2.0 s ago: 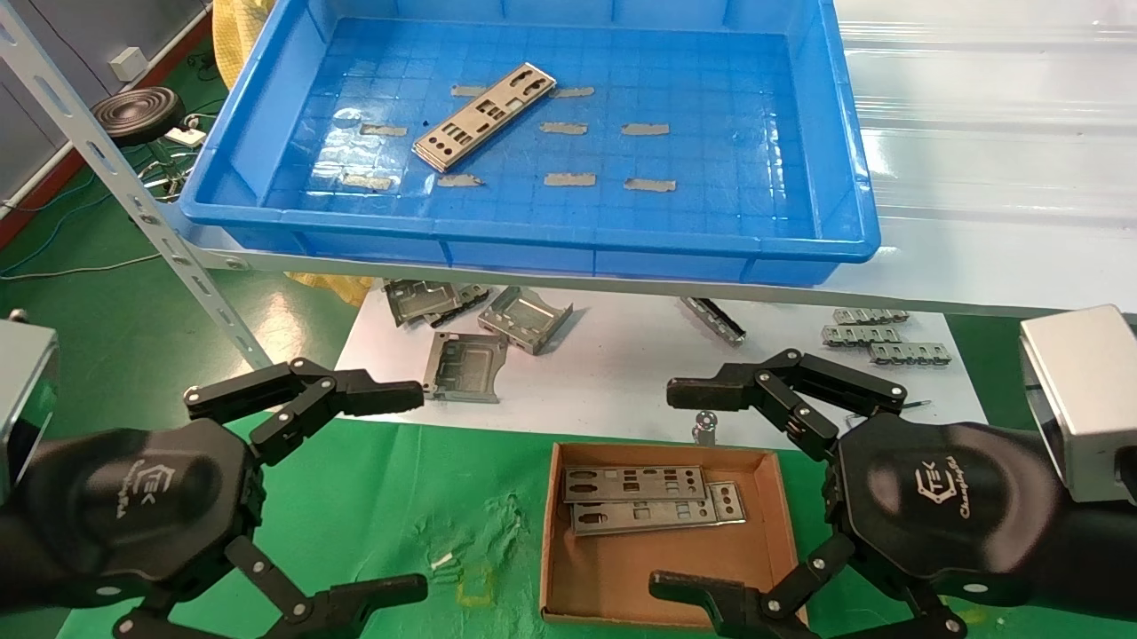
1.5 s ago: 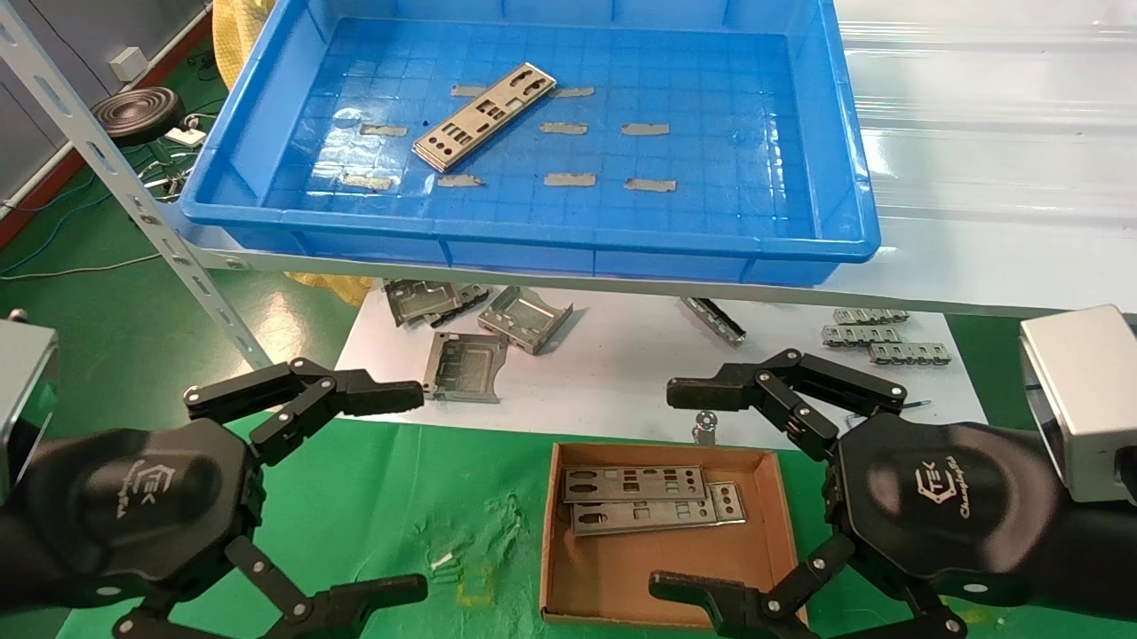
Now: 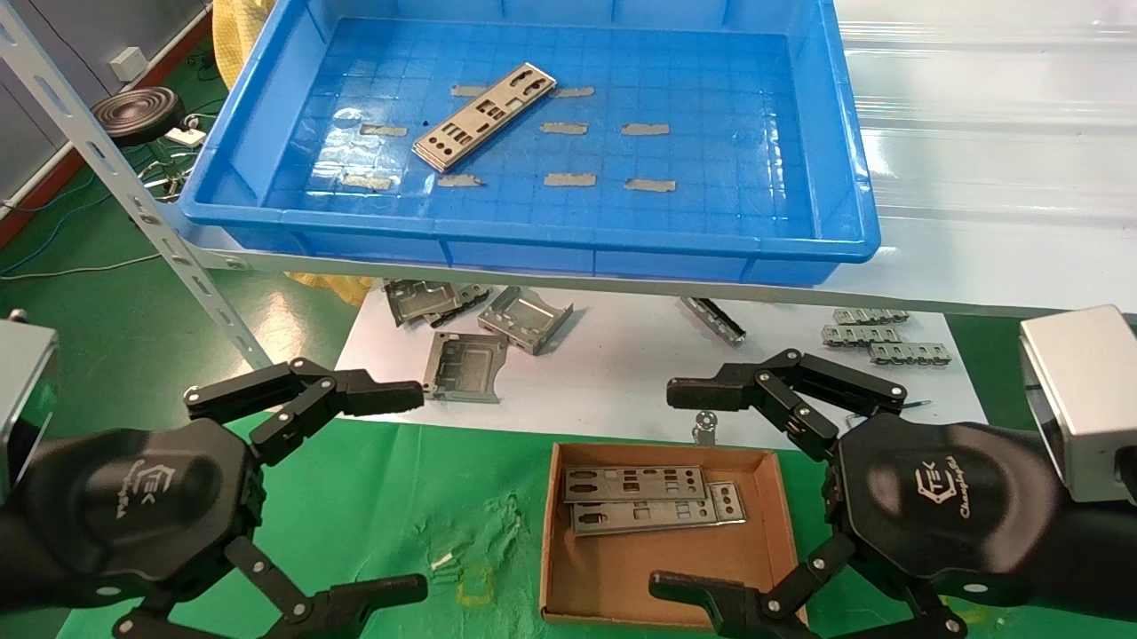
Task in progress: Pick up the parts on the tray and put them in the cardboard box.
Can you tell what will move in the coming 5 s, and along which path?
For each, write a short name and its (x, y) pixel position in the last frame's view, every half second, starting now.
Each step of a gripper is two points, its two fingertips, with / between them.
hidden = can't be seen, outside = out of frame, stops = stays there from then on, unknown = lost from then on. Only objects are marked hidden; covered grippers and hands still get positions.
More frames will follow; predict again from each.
robot's left gripper: (417, 566)/(413, 411) (417, 566)/(413, 411) (417, 566)/(413, 411) (417, 566)/(413, 411) (443, 400)/(423, 270) (533, 158)/(494, 76) (560, 90)/(511, 30) (542, 96)/(487, 51) (532, 112)/(478, 69) (530, 107)/(483, 70) (526, 100)/(500, 79)
robot's right gripper: (713, 565)/(713, 415) (712, 564)/(712, 415) (701, 548)/(703, 425) (686, 513)/(688, 450) (682, 488)/(683, 471) (682, 483)/(682, 476) (682, 483)/(682, 476) (682, 483)/(682, 475) (683, 496)/(684, 463) (693, 531)/(694, 436) (708, 558)/(708, 419)

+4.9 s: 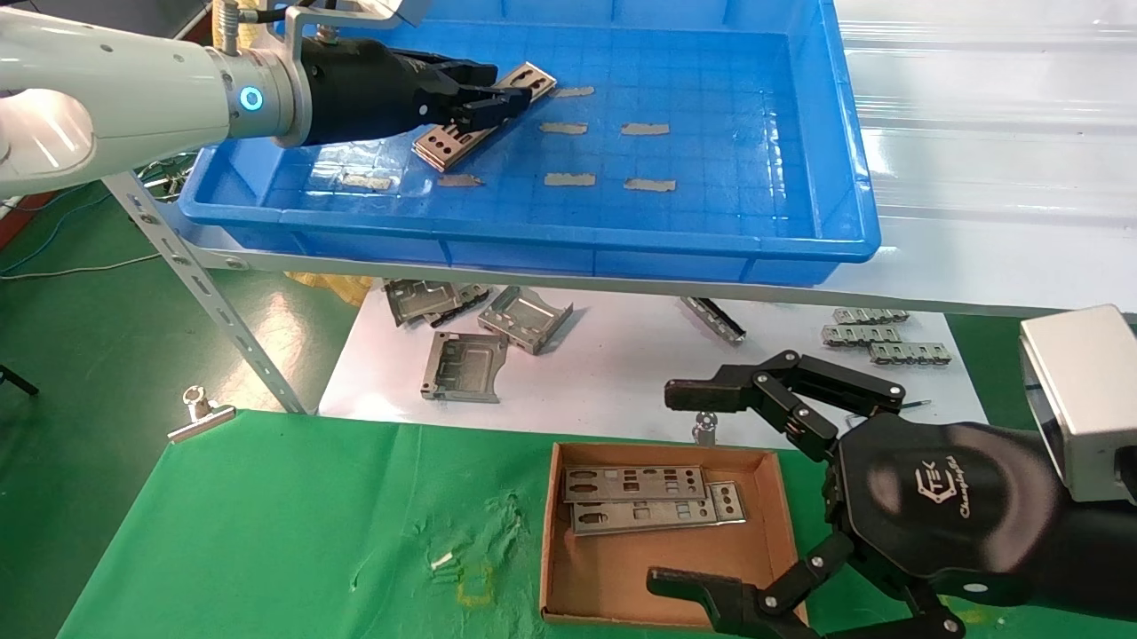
metal I/O shield plate: (485, 115) (490, 119) (495, 122) (496, 122) (496, 122) (496, 122) (493, 103) (490, 78) (487, 53) (578, 227) (622, 410)
robot's left gripper: (528, 102)/(496, 76) (521, 90)/(510, 82) (524, 85)/(519, 80) (538, 95)/(522, 76) (540, 124)/(505, 85) (543, 132)/(500, 86) (540, 120)/(509, 87) (534, 89)/(514, 69) (533, 38)/(512, 18) (609, 131)/(598, 99) (632, 408)/(634, 370)

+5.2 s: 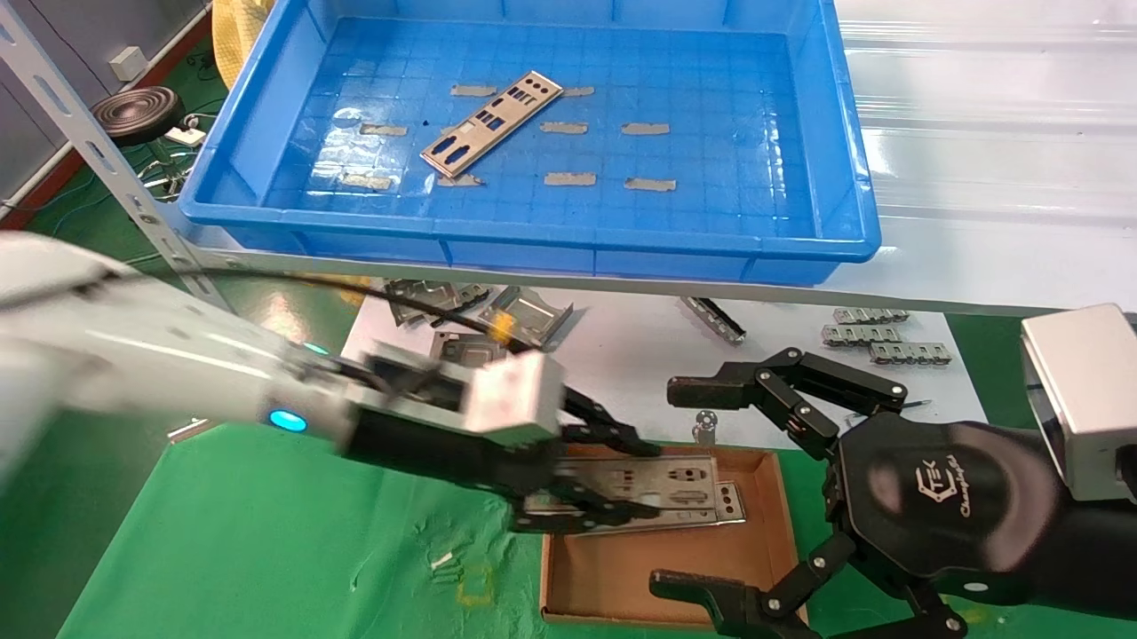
metal I/O shield plate: (627, 486) (659, 501) (653, 491) stops
robot's left gripper: (655, 467)/(655, 430) (692, 506)/(690, 473) (691, 502)/(689, 465) (715, 510)/(703, 447) (715, 518)/(693, 432) (680, 499)/(654, 407) (610, 480)/(586, 381) (520, 492)/(502, 376) (430, 554)/(423, 404) (409, 579)/(407, 418) (414, 571)/(411, 413)

